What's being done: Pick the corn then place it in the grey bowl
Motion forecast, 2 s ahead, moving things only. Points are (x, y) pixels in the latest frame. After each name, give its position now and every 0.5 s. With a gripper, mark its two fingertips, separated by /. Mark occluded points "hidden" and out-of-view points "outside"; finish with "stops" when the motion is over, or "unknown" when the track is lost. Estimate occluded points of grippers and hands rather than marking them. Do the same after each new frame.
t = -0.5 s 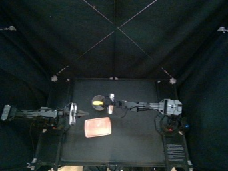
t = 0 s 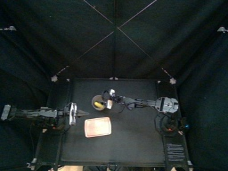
right gripper: (101, 103)/(99, 107) (106, 98)/(105, 109) (119, 103)/(118, 113) (131, 107)/(131, 117) (138, 110)/(138, 120)

